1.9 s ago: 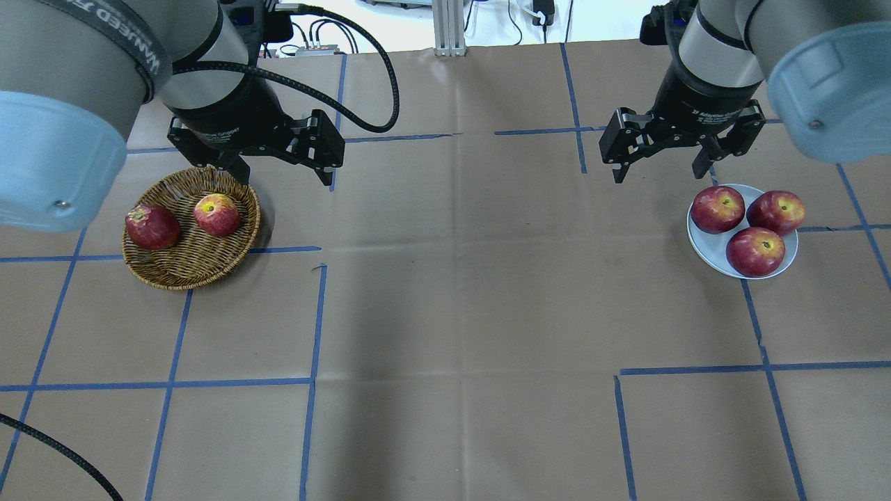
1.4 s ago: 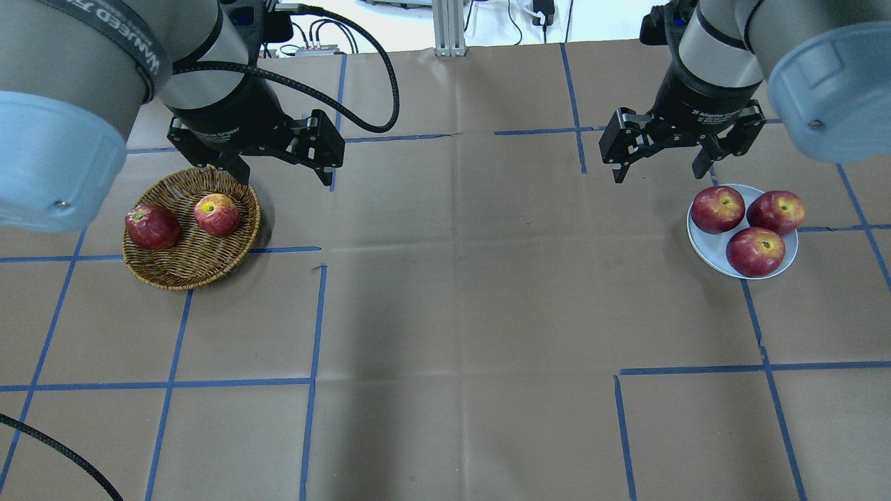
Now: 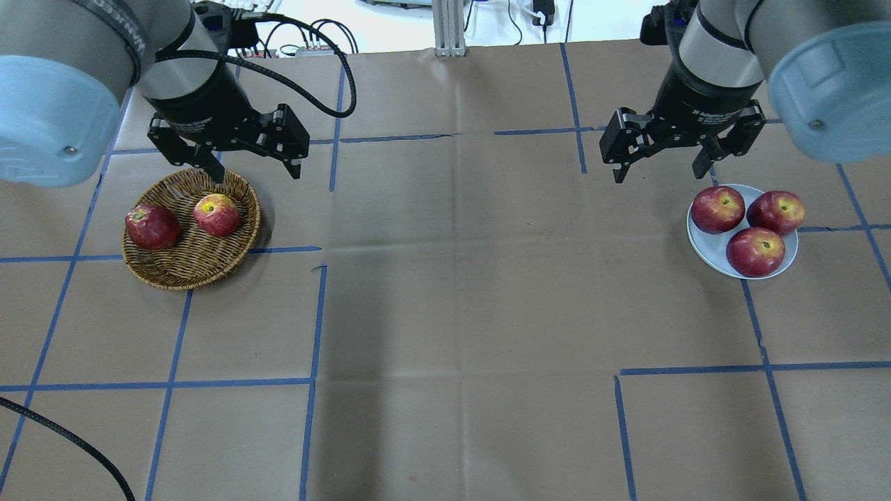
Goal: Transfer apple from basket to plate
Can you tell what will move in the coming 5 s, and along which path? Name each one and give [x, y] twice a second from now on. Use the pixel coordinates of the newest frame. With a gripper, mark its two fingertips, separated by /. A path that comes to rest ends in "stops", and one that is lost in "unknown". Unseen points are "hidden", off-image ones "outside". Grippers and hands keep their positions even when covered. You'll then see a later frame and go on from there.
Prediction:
red and yellow apple: [216, 214] [216, 214] [216, 214] [216, 214] [216, 214] [216, 214] [245, 213] [299, 210] [354, 207] [407, 213] [452, 225]
robot's left gripper: [228, 176]/[298, 172] [198, 171]/[257, 174] [187, 185]/[238, 193] [188, 189]/[232, 201] [189, 209]/[231, 220] [193, 214]/[235, 224] [205, 215]/[239, 222] [222, 193]/[250, 195] [309, 194]/[341, 190] [405, 220]/[437, 213] [437, 229]/[469, 223]

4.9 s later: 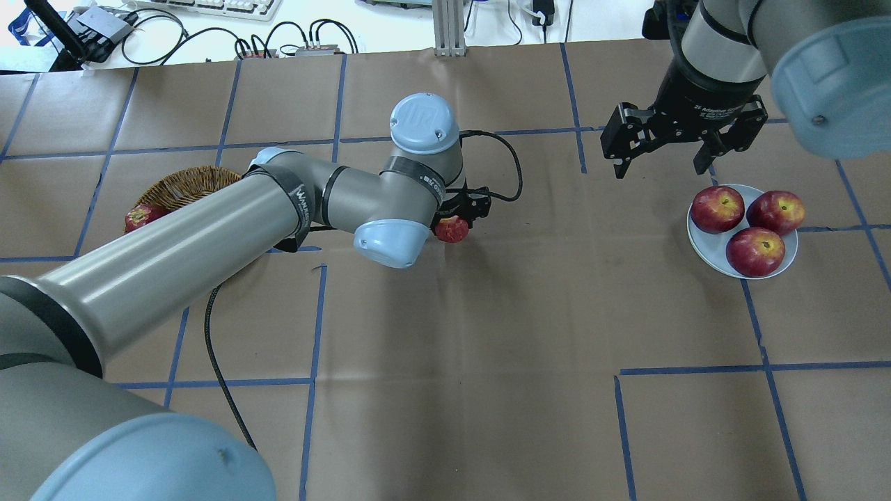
red and yellow apple: [451, 224] [455, 229] [457, 231] [457, 231] [457, 231] [457, 231] [457, 231] [457, 231] [457, 231] [459, 229] [533, 216]
robot's left gripper: [435, 228]/[466, 221] [438, 233]/[470, 227] [436, 233]/[471, 227] [429, 225]/[474, 218] [361, 193]/[419, 189] [239, 206]/[308, 201] [209, 201]/[282, 200] stops
robot's right gripper: [621, 171]/[695, 168] [621, 171]/[695, 168] [621, 168]/[694, 165] [616, 156]/[689, 154] [603, 135]/[671, 134] [540, 142]/[603, 143] [460, 169]/[515, 173] [435, 192]/[485, 195] [439, 222]/[486, 224] [441, 229]/[480, 231] [458, 201]/[490, 203]

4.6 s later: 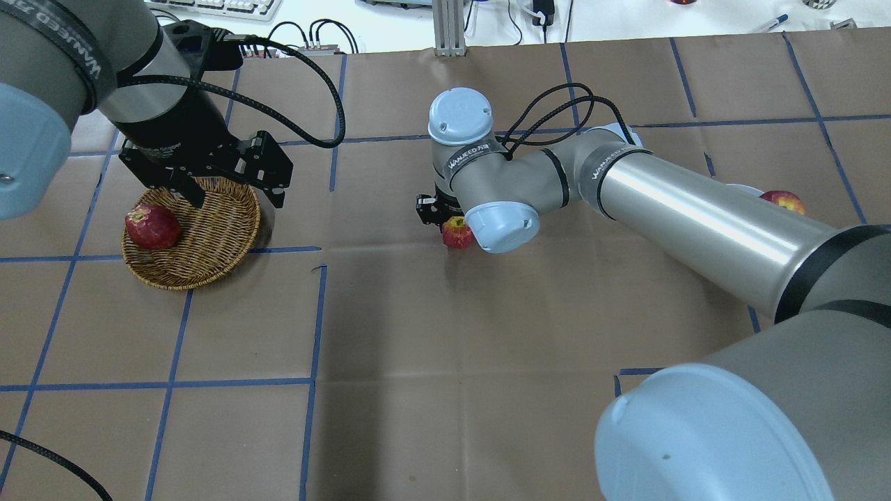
red and yellow apple: [459, 228] [565, 211] [670, 194] [776, 177] [773, 187] [769, 198] [766, 206] stops
robot's right gripper: [447, 227]/[476, 228] [479, 186]/[513, 188] [633, 155]/[670, 154] [744, 177]/[779, 173] [754, 199]/[788, 194] [750, 204]/[784, 200] [745, 201]/[797, 194] [740, 158]/[796, 149] [693, 123]/[760, 122] [640, 133]/[715, 136] [625, 150]/[700, 152]

